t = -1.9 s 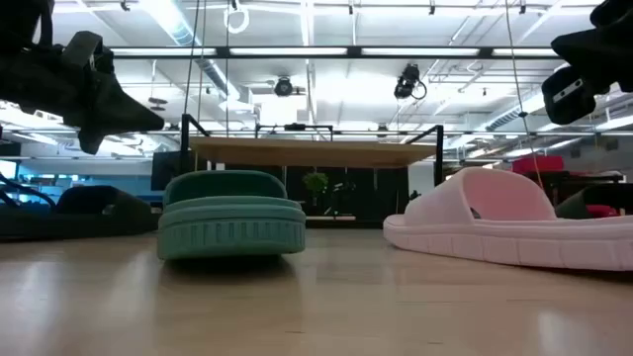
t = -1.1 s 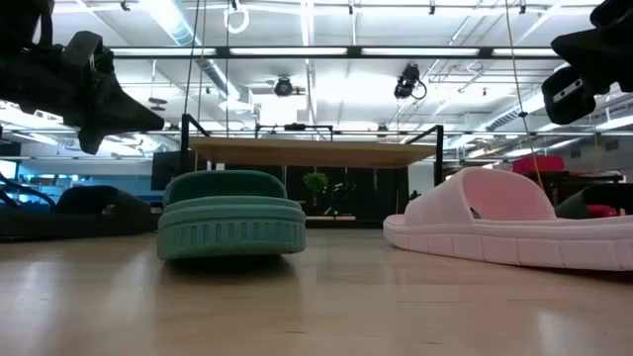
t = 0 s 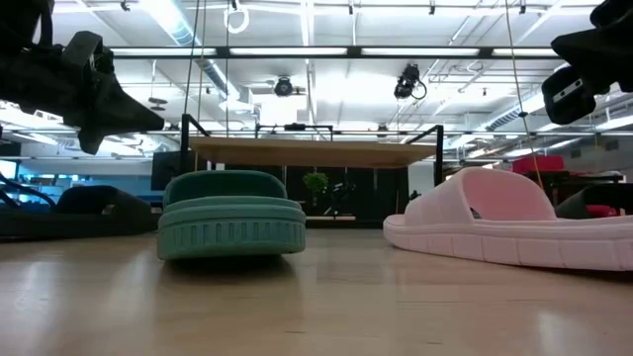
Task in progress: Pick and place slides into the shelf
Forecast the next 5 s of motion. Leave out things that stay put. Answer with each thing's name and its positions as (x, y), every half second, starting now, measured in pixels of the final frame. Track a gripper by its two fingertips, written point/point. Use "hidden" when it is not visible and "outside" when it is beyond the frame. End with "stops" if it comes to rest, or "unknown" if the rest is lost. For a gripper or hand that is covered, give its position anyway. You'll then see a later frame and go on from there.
robot's left gripper: (164, 126)/(164, 123) (164, 125)/(164, 123) (164, 126)/(164, 123) (164, 126)/(164, 123) (164, 125)/(164, 123) (164, 124)/(164, 123) (171, 98)/(171, 96) (164, 81)/(162, 77) (140, 99)/(135, 92) (107, 157)/(98, 159) (106, 176)/(95, 187)
robot's right gripper: (557, 45)/(554, 47) (557, 45)/(554, 47) (557, 45)/(554, 47) (557, 45)/(554, 47) (557, 45)/(554, 47) (557, 45)/(554, 47) (556, 36)/(553, 38) (553, 49)/(546, 56) (520, 88)/(509, 102) (492, 113)/(486, 128) (495, 110)/(488, 127)

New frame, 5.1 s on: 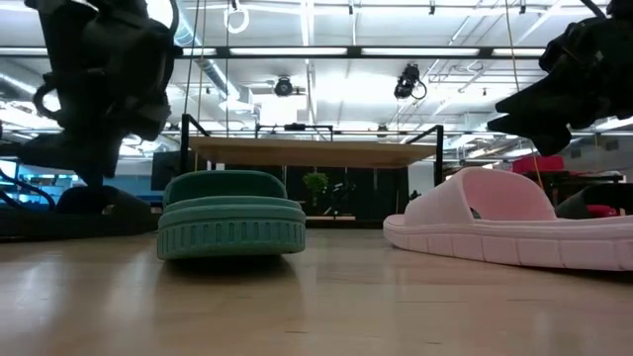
black slide sandal: (77, 216) (77, 215) (71, 206) (65, 198) (130, 143) (194, 88) (236, 84) (234, 117) (225, 122) (216, 123) (210, 124)
wooden shelf with black metal frame: (311, 168) (311, 168) (311, 168) (311, 168) (311, 168) (311, 168) (312, 168) (303, 169) (296, 169) (291, 169) (287, 169)
robot's left gripper: (110, 177)/(99, 190) (113, 184)/(106, 195) (106, 195)/(102, 203) (93, 188)/(93, 189) (82, 86)/(81, 86) (211, 10)/(211, 10) (237, 80)/(238, 80) (236, 120)/(237, 121) (222, 116)/(222, 117) (220, 111)/(220, 112) (216, 120)/(216, 121)

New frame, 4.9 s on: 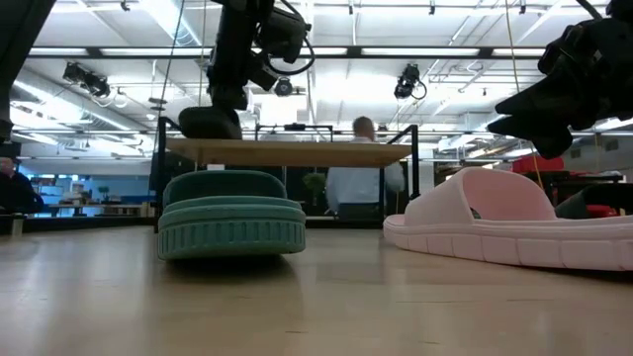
robot's left gripper: (217, 117)/(217, 118) (215, 119)/(216, 126) (216, 116)/(214, 125) (221, 113)/(218, 123) (225, 110)/(224, 120) (229, 109)/(229, 114) (239, 105)/(239, 105) (263, 108)/(263, 109) (245, 125)/(246, 125) (218, 120)/(218, 121) (221, 119)/(222, 122)

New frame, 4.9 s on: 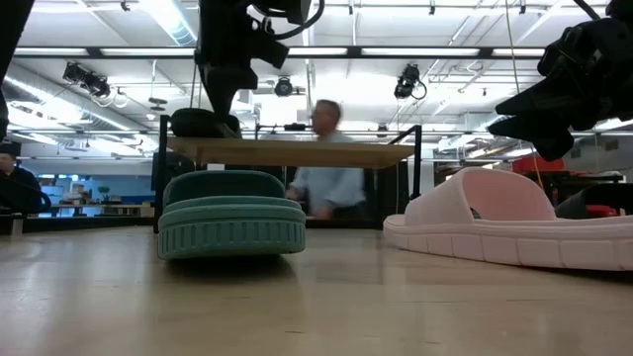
robot's left gripper: (221, 120)/(221, 122) (222, 115)/(222, 124) (230, 117)/(230, 125) (235, 86)/(239, 92) (219, 22)/(224, 18) stops
robot's right gripper: (495, 112)/(489, 131) (515, 104)/(499, 121) outside outside (522, 66)/(500, 92) (533, 87)/(509, 113) outside/(625, 164) outside outside (604, 175)/(579, 157) (615, 206)/(593, 184)

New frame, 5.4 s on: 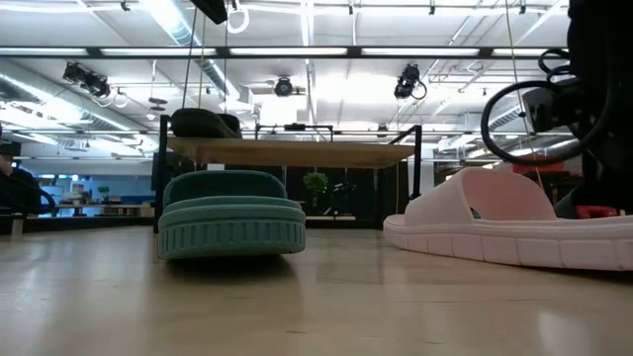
black slide sandal: (606, 210) (590, 180) (397, 20) (329, 56) (297, 122) (264, 96) (266, 109) (269, 122) (265, 125) (259, 129) (255, 133)
wooden shelf with black metal frame: (289, 168) (289, 168) (289, 168) (288, 169) (287, 169) (275, 171) stops
robot's left gripper: (220, 23)/(225, 21) (220, 23)/(225, 21) (221, 23)/(224, 22) (209, 4)/(214, 2) (201, 1)/outside stops
robot's right gripper: (598, 198)/(588, 185) (558, 154)/(557, 152) outside (330, 52)/(331, 52) (293, 105)/(293, 104) (268, 83)/(268, 82) (269, 102)/(270, 102) (275, 110)/(275, 109) (268, 119)/(273, 115) (264, 102)/(271, 100) (296, 95)/(297, 95)

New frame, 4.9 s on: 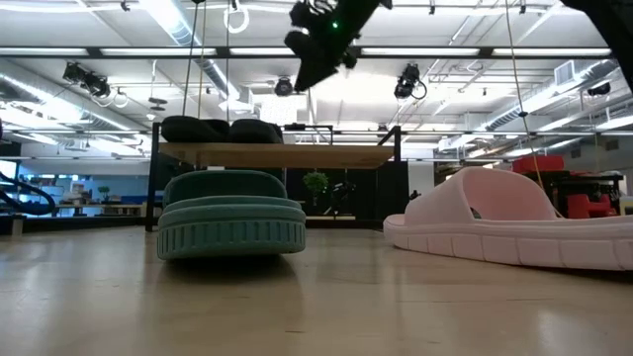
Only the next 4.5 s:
black slide sandal: (255, 133) (255, 133) (255, 133) (252, 132) (245, 132) stops
robot's left gripper: (200, 3)/(205, 2) (200, 3)/(205, 2) (200, 3)/(205, 2) (200, 3)/(205, 2) (199, 3)/(205, 2) (200, 3)/(205, 2) (202, 2)/outside (203, 2)/outside (228, 23)/(234, 24) (300, 86)/(301, 86)
robot's right gripper: (295, 89)/(300, 89) (298, 139)/(299, 139) (289, 139)/(289, 139) (285, 136)/(285, 136) (273, 129)/(273, 129) (281, 138)/(281, 138) (278, 133)/(278, 133) (281, 123)/(281, 123) outside outside

